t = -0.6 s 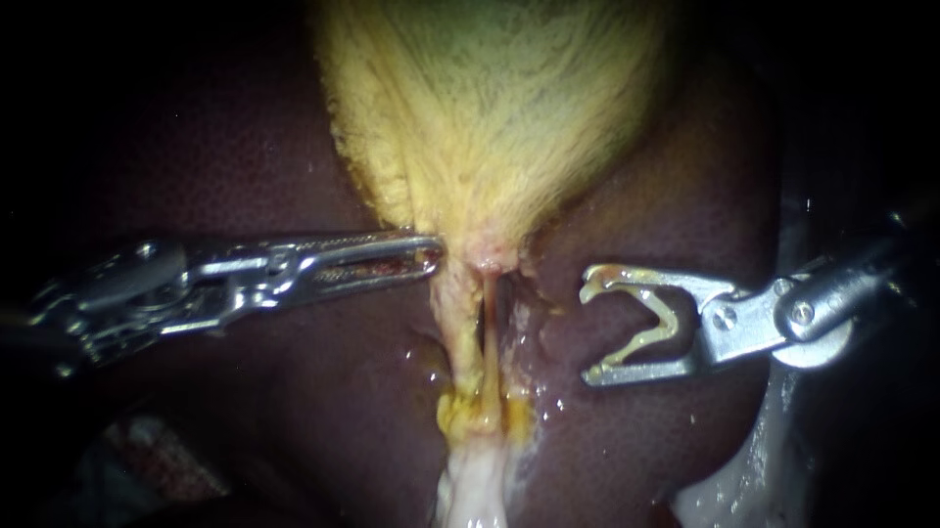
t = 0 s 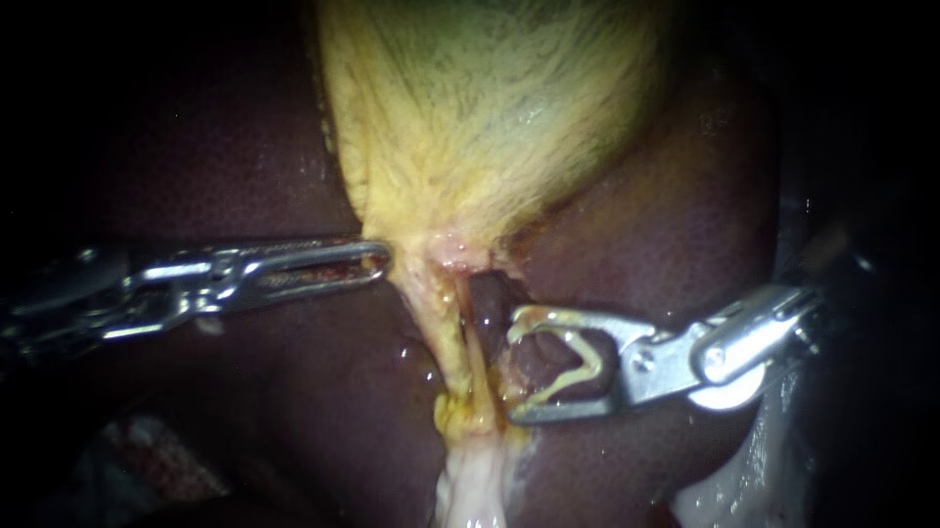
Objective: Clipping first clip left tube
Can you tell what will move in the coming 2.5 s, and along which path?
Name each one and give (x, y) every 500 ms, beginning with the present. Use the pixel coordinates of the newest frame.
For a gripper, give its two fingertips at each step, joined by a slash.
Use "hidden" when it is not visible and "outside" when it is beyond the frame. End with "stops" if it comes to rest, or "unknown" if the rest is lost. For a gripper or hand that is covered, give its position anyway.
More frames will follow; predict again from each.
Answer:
pale surgical clip: (558, 364) (483, 375) (492, 362) (479, 377) (460, 399) (449, 412)
left gripper: (389, 251)/(386, 270) (376, 257)/(373, 274) (367, 255)/(366, 274) (378, 252)/(376, 271) (393, 247)/(391, 268) (402, 245)/(399, 265)
right gripper: (514, 314)/(508, 418) (442, 333)/(439, 427) (453, 321)/(453, 410) (450, 336)/(439, 423) (444, 358)/(418, 444) (441, 371)/(405, 456)

